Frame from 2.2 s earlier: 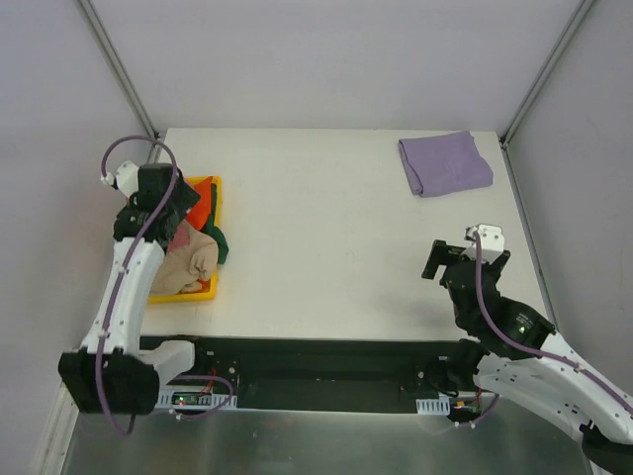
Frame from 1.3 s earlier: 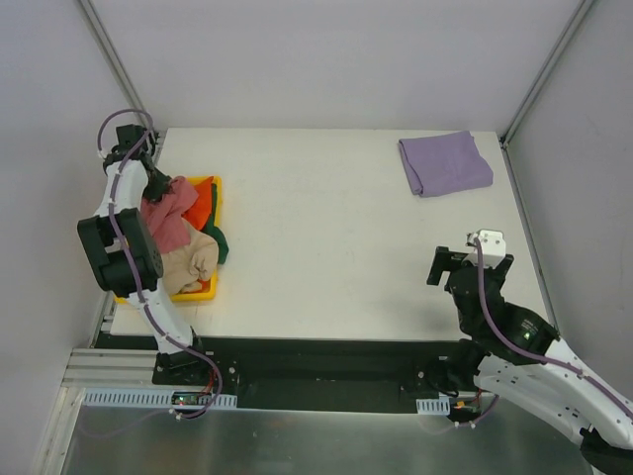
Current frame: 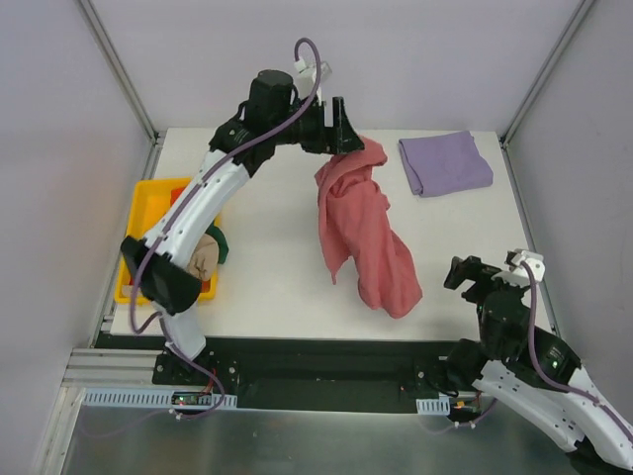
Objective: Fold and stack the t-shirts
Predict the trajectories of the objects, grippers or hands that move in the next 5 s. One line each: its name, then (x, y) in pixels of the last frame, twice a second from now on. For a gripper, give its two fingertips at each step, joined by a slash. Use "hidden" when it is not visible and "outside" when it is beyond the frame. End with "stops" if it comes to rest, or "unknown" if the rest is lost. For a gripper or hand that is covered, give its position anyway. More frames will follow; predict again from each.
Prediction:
salmon red t-shirt: (367, 230) (351, 259) (349, 259) (348, 259) (347, 259) (348, 245) (354, 206) (335, 197) (335, 181) (348, 116) (360, 160)
robot's left gripper: (339, 141)/(362, 143) (264, 222)/(296, 216) (275, 277)/(297, 273) (299, 283)/(299, 283) (289, 288)/(289, 288) (289, 285)/(289, 285) (286, 176)/(286, 176) (191, 77)/(192, 77) (223, 24)/(224, 24) outside (275, 236)/(276, 236)
robot's right gripper: (456, 258)/(494, 268) (428, 260)/(467, 265) (413, 284)/(446, 296) (411, 287)/(442, 301) (406, 297)/(432, 307) (412, 290)/(413, 290) (449, 191)/(449, 191) (570, 129)/(571, 129) (505, 44)/(506, 44) outside (470, 223)/(470, 223)

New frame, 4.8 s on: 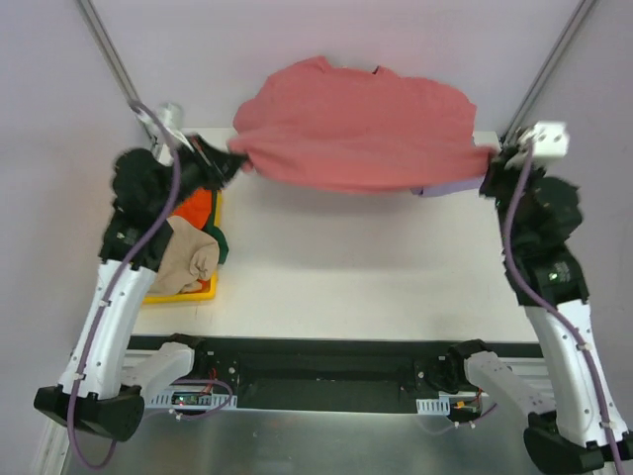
salmon red t-shirt: (360, 127) (359, 227) (364, 230) (386, 238) (386, 240) (387, 240) (396, 237) (398, 248) (398, 249) (386, 258) (371, 270)
folded purple t-shirt: (445, 164) (445, 164) (445, 164) (445, 164) (445, 164) (445, 164) (441, 165) (429, 168) (429, 168) (424, 170) (417, 173)
robot's left gripper: (248, 156)/(249, 156) (288, 308)/(289, 308) (306, 329)/(307, 329) (351, 328)/(373, 339) (296, 200)/(328, 203) (278, 211)/(307, 207) (307, 283)/(336, 285) (334, 261)/(361, 276) (332, 191)/(361, 197) (349, 197)/(356, 198) (325, 213)/(326, 214)
robot's right gripper: (492, 151)/(492, 151) (471, 278)/(471, 278) (494, 270)/(495, 270) (511, 246)/(540, 261) (430, 254)/(463, 267) (421, 268)/(452, 280) (443, 237)/(473, 250) (443, 237)/(476, 246) (463, 231)/(494, 246) (467, 240)/(493, 256) (477, 254)/(477, 254)

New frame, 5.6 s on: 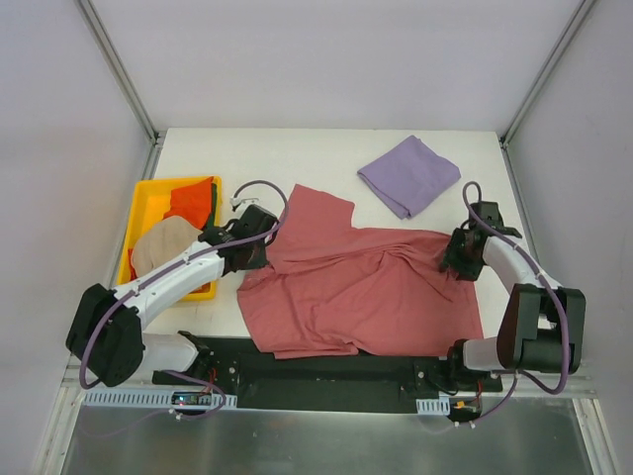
salmon red t-shirt: (354, 284) (354, 284) (354, 284) (354, 284) (354, 284) (354, 283) (354, 279) (351, 262) (350, 260) stops
folded purple t-shirt: (409, 176) (409, 176) (410, 175) (430, 170) (456, 166) (462, 165) stops
robot's left gripper: (253, 261)/(258, 260) (257, 222)/(293, 220) (287, 241)/(318, 243) (281, 240)/(312, 239) (284, 233)/(315, 231) (290, 233)/(320, 229) (292, 235)/(322, 229) (275, 201)/(303, 190) (265, 191)/(294, 183) (268, 195)/(294, 189) (273, 189)/(273, 189)
robot's right gripper: (441, 269)/(457, 276) (404, 205)/(436, 205) (392, 197)/(412, 180) (412, 180)/(439, 175) (429, 164)/(455, 167) (422, 189)/(454, 192) (413, 241)/(442, 249) (405, 204)/(433, 209) (433, 199)/(462, 206) (429, 204)/(449, 205) (421, 186)/(421, 186)

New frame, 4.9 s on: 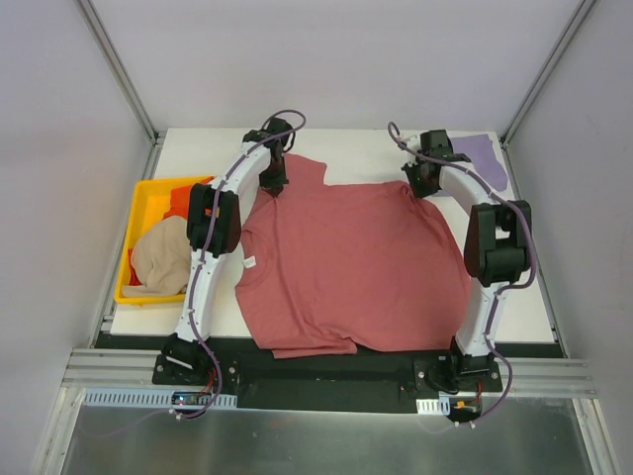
salmon red t-shirt: (348, 260) (344, 230) (344, 230) (344, 230) (344, 230) (344, 230) (345, 228) (347, 224) stops
robot's left gripper: (275, 194)/(275, 194) (265, 159)/(281, 154) (278, 148)/(310, 144) (277, 283)/(310, 288) (262, 338)/(291, 336) (271, 345)/(289, 342) (289, 334)/(290, 334) (303, 304)/(303, 304) (303, 289)/(303, 289) (301, 286)/(301, 286) (300, 284)/(300, 284)
robot's right gripper: (418, 196)/(419, 196) (435, 144)/(457, 139) (438, 171)/(472, 176) (438, 230)/(468, 244) (431, 238)/(460, 252) (432, 239)/(461, 253) (433, 247)/(463, 261) (446, 275)/(474, 296) (444, 278)/(464, 298) (448, 270)/(461, 282) (452, 283)/(455, 287)

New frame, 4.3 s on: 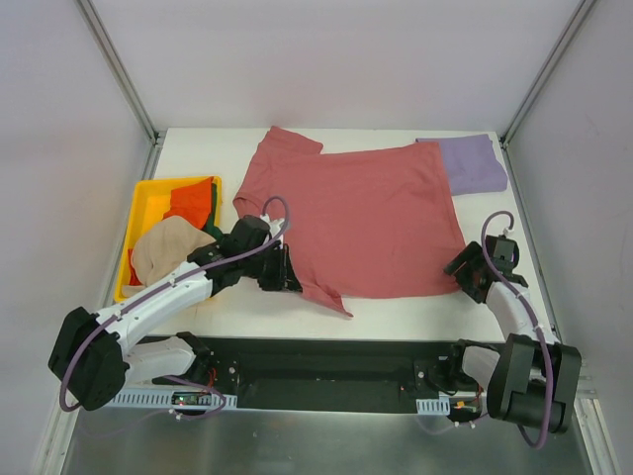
salmon red t-shirt: (348, 221) (348, 221) (348, 219) (349, 214) (349, 207) (348, 201) (348, 200) (348, 200) (349, 204) (351, 240) (353, 255)
robot's left gripper: (301, 288)/(302, 288) (300, 285)/(300, 284) (299, 282)/(300, 282) (296, 260)/(297, 260) (280, 236)/(280, 235) (280, 208)/(281, 208) (257, 193)/(278, 182) (275, 197)/(297, 186) (283, 243)/(306, 231) (279, 291)/(305, 282) (261, 281)/(290, 274)
robot's right gripper: (446, 270)/(464, 287) (451, 281)/(457, 287) (452, 288)/(452, 288) (450, 274)/(450, 274) (452, 248)/(452, 248) (449, 225)/(449, 225) (447, 192)/(464, 205) (414, 213)/(443, 225) (400, 234)/(428, 243) (414, 277)/(443, 292) (393, 264)/(426, 268)

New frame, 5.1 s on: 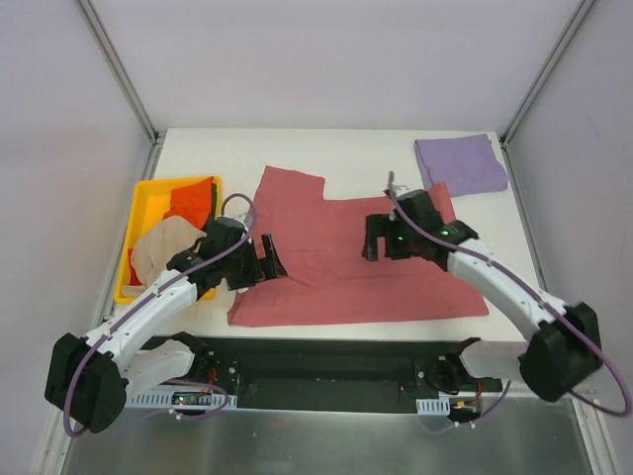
robot's left gripper: (256, 281)/(286, 273) (246, 299)/(277, 290) (244, 301)/(275, 292) (244, 301)/(275, 292) (244, 302)/(275, 292) (244, 303)/(274, 293) (249, 287)/(279, 277) (249, 180)/(280, 169) (249, 154)/(275, 145) (261, 162)/(281, 147) (268, 172)/(284, 162)
robot's right gripper: (364, 254)/(395, 250) (306, 249)/(330, 241) (316, 255)/(329, 250) (325, 251)/(325, 251) (335, 245)/(335, 245) (341, 244)/(353, 240) (375, 209)/(410, 209) (421, 200)/(456, 205) (427, 209)/(461, 214) stops

